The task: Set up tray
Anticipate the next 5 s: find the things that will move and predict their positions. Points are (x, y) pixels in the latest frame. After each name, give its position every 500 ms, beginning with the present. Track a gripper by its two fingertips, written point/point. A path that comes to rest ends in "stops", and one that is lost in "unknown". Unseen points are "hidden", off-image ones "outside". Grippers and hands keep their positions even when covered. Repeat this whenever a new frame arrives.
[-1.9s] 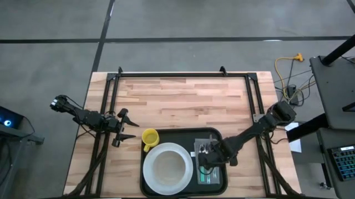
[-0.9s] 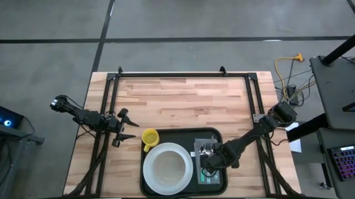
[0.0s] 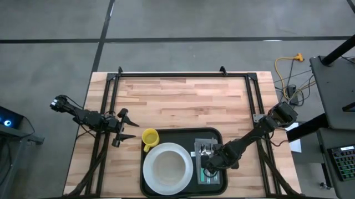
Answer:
robot's right gripper: (215, 168)/(215, 168) (213, 168)/(216, 168) (211, 169)/(215, 169) (202, 166)/(205, 165) (183, 150)/(184, 146) (191, 149)/(188, 144) (209, 133)/(207, 129) (230, 127)/(227, 123) (230, 130)/(227, 126) (222, 136)/(220, 132) (221, 139)/(220, 135)

